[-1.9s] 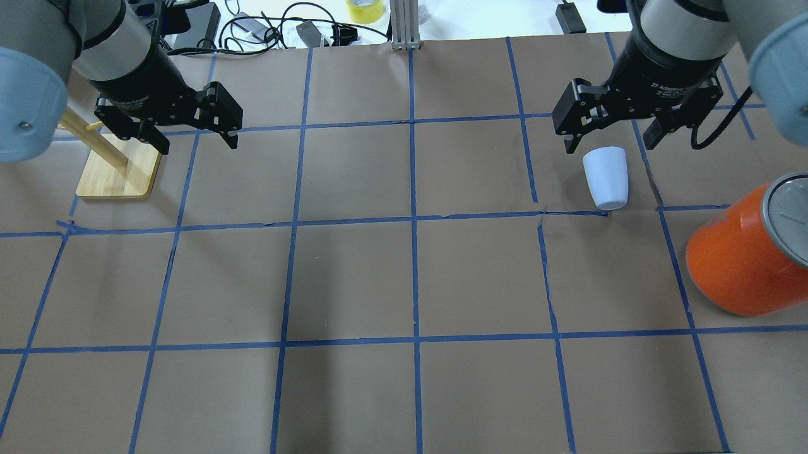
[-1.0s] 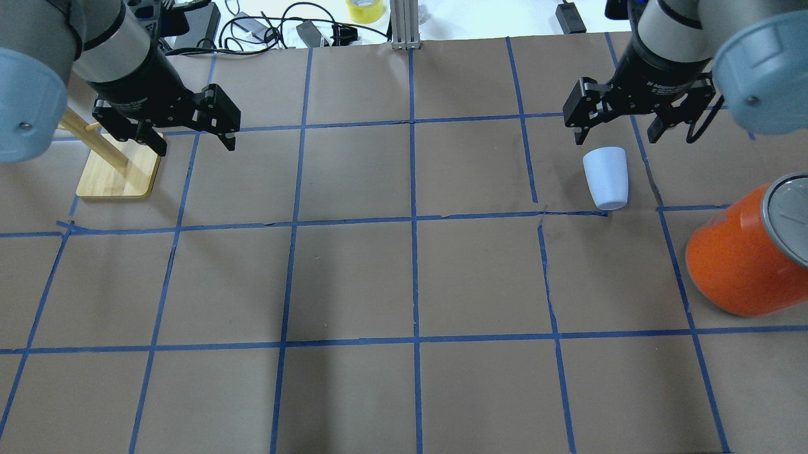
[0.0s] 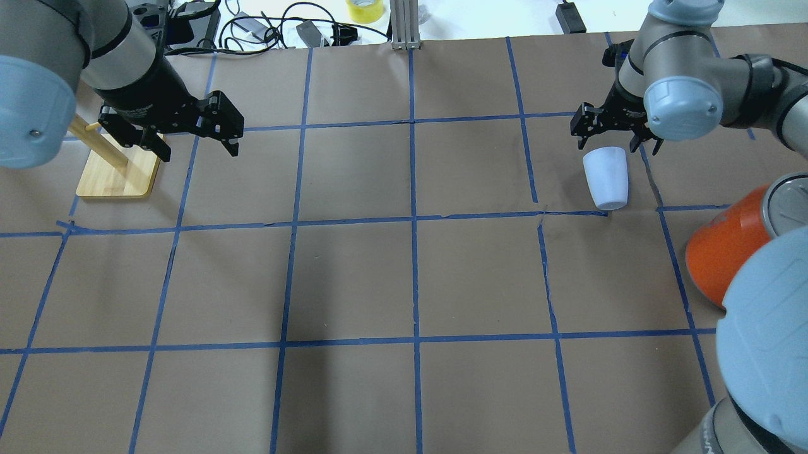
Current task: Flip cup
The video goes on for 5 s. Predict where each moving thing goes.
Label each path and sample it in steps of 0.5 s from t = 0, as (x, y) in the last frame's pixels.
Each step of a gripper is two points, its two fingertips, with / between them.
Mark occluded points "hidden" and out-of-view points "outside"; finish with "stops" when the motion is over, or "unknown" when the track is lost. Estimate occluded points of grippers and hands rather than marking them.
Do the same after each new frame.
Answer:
robot's right gripper: (582, 145)/(629, 148) (578, 158)/(623, 159) (575, 168)/(617, 164) (577, 160)/(620, 153) (571, 161)/(610, 146) (572, 174)/(607, 154) (570, 185)/(603, 164) (568, 185)/(601, 163) (567, 188)/(599, 166) (567, 189)/(598, 168) (575, 179)/(603, 160)

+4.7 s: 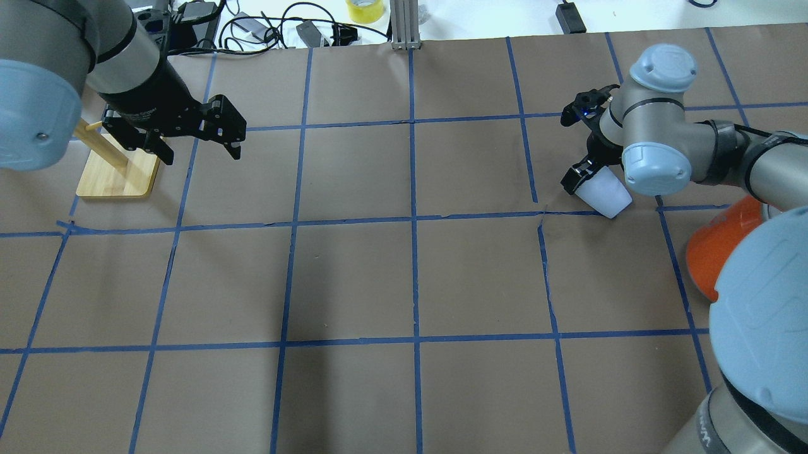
pale blue cup: (601, 190) (596, 168) (561, 156) (478, 174) (414, 201) hidden hidden hidden hidden hidden hidden
robot's right gripper: (568, 190)/(598, 169) (577, 167)/(608, 149) (527, 144)/(562, 133) (443, 167)/(478, 154) (385, 202)/(411, 177) (362, 218)/(373, 183) (375, 222)/(378, 186) (371, 224)/(374, 189) (370, 224)/(374, 190) (367, 226)/(373, 185) (375, 201)/(385, 158)

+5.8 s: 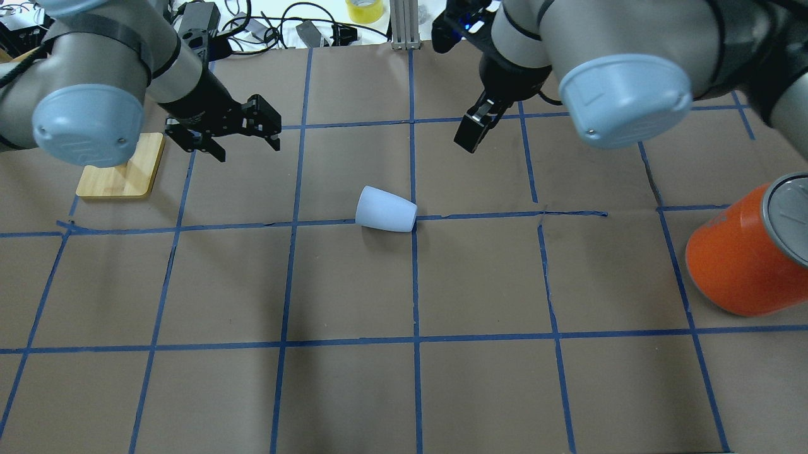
pale blue cup: (385, 209) (385, 209) (385, 209) (385, 209) (385, 212) (362, 198) (335, 181) (292, 142) (249, 122) (242, 133) (235, 144)
robot's left gripper: (226, 156)/(276, 145) (303, 165)/(342, 149) (344, 193)/(380, 177) (359, 205)/(394, 189) (375, 208)/(396, 199) (372, 196)/(387, 187) (350, 171)/(354, 169) (308, 131)/(311, 130) (262, 116)/(265, 116) (243, 138)/(245, 138) (244, 142)/(247, 141)
robot's right gripper: (470, 145)/(505, 104) (533, 121)/(583, 88) (541, 113)/(604, 97) (545, 112)/(613, 106) (543, 116)/(611, 115) (543, 122)/(610, 120) (541, 127)/(608, 126) stops

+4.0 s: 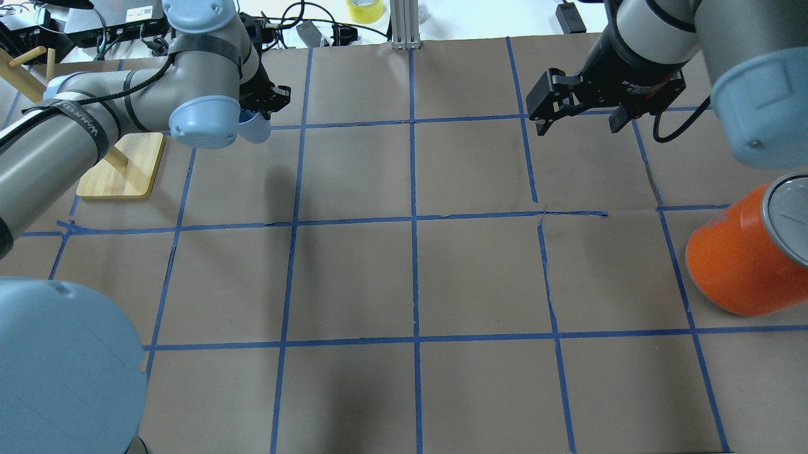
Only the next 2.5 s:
pale blue cup: (249, 122) (242, 133) (235, 144) stops
robot's left gripper: (263, 115)/(265, 115) (243, 137)/(246, 137) (244, 142)/(247, 141) (222, 137)/(261, 135) (192, 121)/(245, 118) (176, 136)/(235, 133)

